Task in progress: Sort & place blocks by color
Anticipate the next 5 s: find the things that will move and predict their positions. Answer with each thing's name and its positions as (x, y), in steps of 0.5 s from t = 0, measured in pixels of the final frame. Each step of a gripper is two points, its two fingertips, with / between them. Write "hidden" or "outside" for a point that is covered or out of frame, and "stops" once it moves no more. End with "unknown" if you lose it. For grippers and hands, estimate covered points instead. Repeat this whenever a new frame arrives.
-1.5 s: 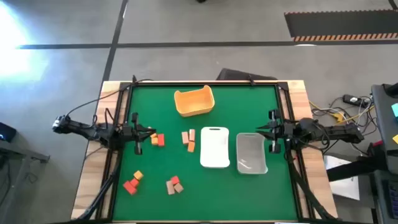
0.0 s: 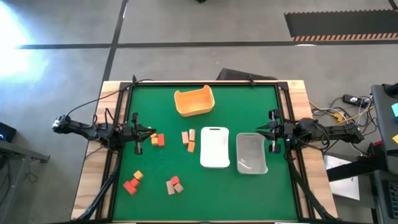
robot's left gripper: (157, 132)/(157, 132) (157, 132)/(157, 132) (157, 132)/(157, 132) (157, 132)/(157, 132) (157, 132)/(157, 132) (157, 132)/(157, 132) (157, 132)/(157, 132) (157, 130)/(157, 130) (156, 129)/(156, 129) (155, 127)/(155, 127) (146, 118)/(146, 118)
robot's right gripper: (253, 132)/(253, 131) (253, 132)/(253, 131) (253, 132)/(253, 131) (253, 132)/(253, 131) (253, 132)/(253, 131) (253, 132)/(253, 131) (253, 132)/(253, 131) (253, 132)/(253, 131) (253, 132)/(253, 131) (253, 132)/(253, 131) (260, 126)/(260, 125)

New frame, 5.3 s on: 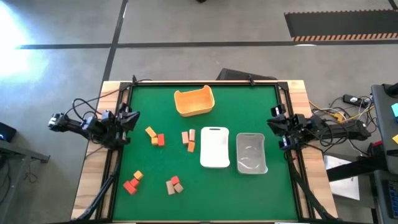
robot's left gripper: (143, 115)/(143, 115) (153, 116)/(153, 117) (154, 117)/(154, 117) stops
robot's right gripper: (260, 124)/(259, 123) (243, 117)/(243, 116) (224, 117)/(224, 116) (203, 124)/(203, 123) (188, 131)/(188, 129) (185, 139)/(184, 138) (180, 151)/(179, 149) (174, 162)/(172, 155) (173, 170)/(171, 162) (172, 179)/(170, 171) (173, 178)/(171, 171)

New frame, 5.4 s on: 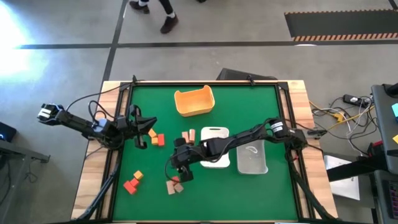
red block: (175, 180) (175, 180) (175, 181) (175, 178) (176, 170) (177, 166) (175, 165) (173, 164) (171, 164) stops
robot's right gripper: (172, 166)/(170, 158) (173, 179)/(171, 173) (173, 178)/(173, 178) (172, 176)/(172, 176) (171, 164)/(171, 164) (179, 167)/(175, 160) (178, 170)/(172, 161) (180, 168)/(174, 160) (174, 164)/(172, 160) (170, 161)/(170, 161) (171, 161)/(170, 155)

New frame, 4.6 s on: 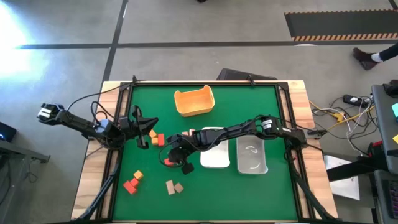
red block: (170, 162) (170, 162) (169, 161) (169, 161) (174, 155) (188, 149) (202, 142) (213, 137) stops
robot's left gripper: (158, 118)/(158, 119) (158, 119)/(158, 119) (158, 119)/(158, 119) (158, 119)/(158, 119) (158, 119)/(158, 119) (160, 119)/(160, 120) (160, 119)/(160, 120) (160, 119)/(160, 119) (163, 115)/(163, 115) (172, 124)/(172, 124) (155, 136)/(155, 136)
robot's right gripper: (170, 161)/(170, 161) (172, 162)/(170, 154) (173, 167)/(171, 157) (171, 162)/(170, 157) (179, 156)/(177, 152) (200, 147)/(199, 142) (214, 140)/(214, 136) (212, 140)/(213, 132) (217, 151)/(217, 145) (223, 149)/(223, 144) (223, 148)/(223, 144)

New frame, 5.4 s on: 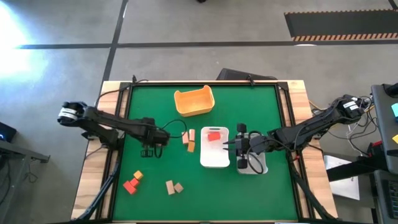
orange block: hidden hidden hidden hidden hidden (191, 128) (209, 141) (218, 143) (219, 144) (220, 144) (223, 143)
robot's left gripper: (151, 138)/(151, 142) (152, 129)/(148, 138) (156, 129)/(152, 138) (154, 132)/(152, 136) (165, 117)/(165, 121) (196, 126)/(197, 131) (213, 138)/(213, 144) (222, 141)/(223, 147) (222, 140)/(223, 148) (222, 140)/(223, 148) (221, 138)/(222, 152)

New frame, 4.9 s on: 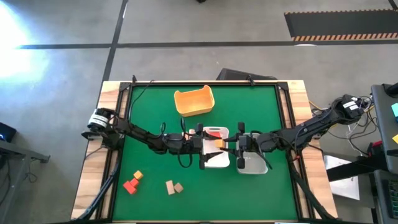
orange block: (220, 144) (236, 141) hidden hidden hidden hidden hidden hidden hidden hidden hidden
tan wooden block: (185, 138) (185, 138) (185, 138) (185, 138) (185, 138) (185, 138) (185, 138) (185, 137) (187, 132) (197, 112) (196, 102)
robot's left gripper: (222, 139)/(223, 151) (215, 135)/(216, 150) (213, 133)/(215, 148) (209, 133)/(211, 148) (190, 129)/(198, 140) (182, 130)/(193, 134) (182, 131)/(192, 136) (181, 134)/(186, 137) (185, 132)/(188, 134) (196, 109)/(198, 113) (195, 92)/(197, 96)
robot's right gripper: (220, 148)/(220, 142) (239, 146)/(241, 142) (253, 152)/(254, 147) (252, 151)/(253, 143) (246, 149)/(247, 142) (244, 149)/(245, 142) (244, 149)/(245, 142) (243, 149)/(244, 142) stops

